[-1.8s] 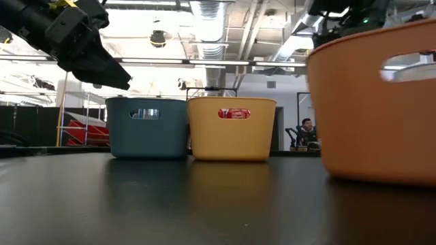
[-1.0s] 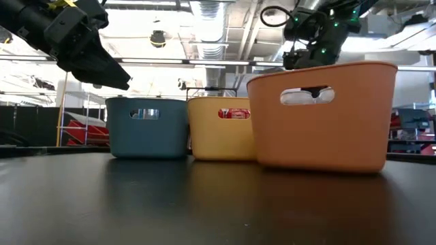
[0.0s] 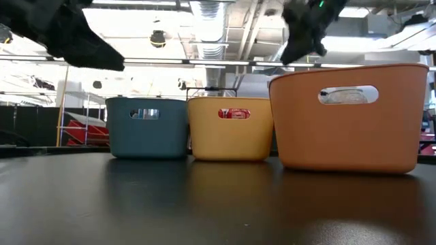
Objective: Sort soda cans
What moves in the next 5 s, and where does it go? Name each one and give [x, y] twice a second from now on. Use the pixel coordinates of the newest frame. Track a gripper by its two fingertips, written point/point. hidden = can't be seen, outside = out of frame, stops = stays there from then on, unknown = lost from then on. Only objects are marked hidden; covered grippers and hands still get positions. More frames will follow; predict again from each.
orange plastic bin: [348, 119] [348, 119] [348, 119] [345, 118] [336, 118] [330, 123] [327, 127] [321, 130] [320, 131] [320, 131] [316, 130]
left gripper: [123, 59]/[123, 69] [114, 39]/[117, 53] [115, 39]/[117, 54] [115, 39]/[117, 54] [115, 40]/[117, 54] [115, 41]/[117, 55] [115, 43]/[117, 57] [114, 46]/[115, 59] [113, 49]/[114, 61] [113, 51]/[113, 63] [113, 54]/[112, 66]
right gripper: [281, 62]/[285, 65] [288, 7]/[291, 10] [373, 48]/[382, 48] [411, 82]/[421, 80] [387, 97]/[391, 95] [375, 101]/[380, 99] [371, 105]/[375, 104] [367, 116]/[370, 114] [369, 117]/[372, 118] [373, 116]/[377, 121] [363, 115]/[367, 118]

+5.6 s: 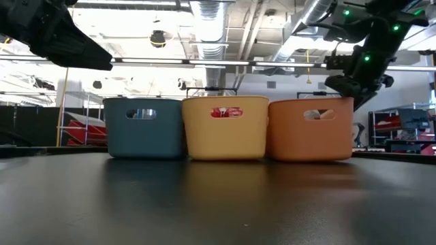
left gripper: [112, 58]/[111, 68] [112, 56]/[112, 67] [121, 59]/[114, 69] [122, 43]/[120, 46] [113, 24]/[112, 26] [107, 26]/[106, 29] [102, 33]/[101, 36] [99, 37]/[98, 40] [97, 40]/[96, 44] [97, 43]/[96, 46] [97, 46]/[96, 49]
right gripper: [348, 114]/[352, 112] [349, 97]/[352, 99] [296, 42]/[299, 44] outside outside outside outside outside [350, 0]/[352, 1] [357, 0]/[358, 2] [363, 0]/[364, 3]

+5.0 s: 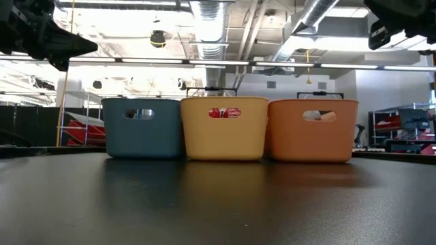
left gripper: [97, 46]/[96, 49] [99, 52]/[97, 55] [98, 51]/[97, 55] [100, 47]/[99, 50] [107, 49]/[107, 53] [114, 59]/[113, 62] stops
right gripper: [363, 0]/[364, 3] [360, 7]/[360, 10] [355, 26]/[355, 29] [353, 36]/[354, 39] [347, 48]/[347, 51] [345, 50]/[345, 53] [348, 39]/[348, 43] [348, 49]/[348, 52] [347, 54]/[347, 58] stops

